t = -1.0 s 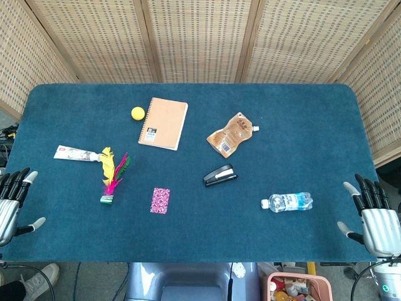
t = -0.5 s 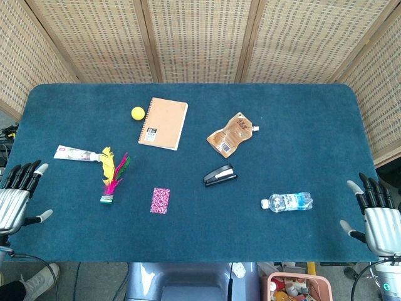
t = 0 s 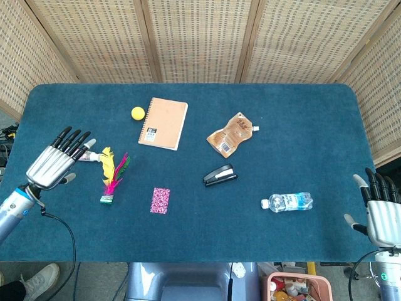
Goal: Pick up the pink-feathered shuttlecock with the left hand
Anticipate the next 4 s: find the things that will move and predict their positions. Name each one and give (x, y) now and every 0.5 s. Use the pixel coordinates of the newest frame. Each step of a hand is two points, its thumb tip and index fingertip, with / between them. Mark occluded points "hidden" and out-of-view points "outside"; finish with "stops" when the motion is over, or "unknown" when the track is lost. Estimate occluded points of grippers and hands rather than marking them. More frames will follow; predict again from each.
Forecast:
pink-feathered shuttlecock: (112, 175) (112, 175) (113, 175) (114, 173) (111, 172) (109, 161) (103, 145) (116, 150) (102, 163)
left robot hand: (75, 175)/(95, 140) (115, 171)/(135, 153) (125, 171)/(142, 161) (124, 167)/(131, 162) (120, 165)/(127, 161) (114, 155)/(119, 151) (106, 150)/(111, 146) (109, 159)/(123, 143) (95, 172)/(112, 149)

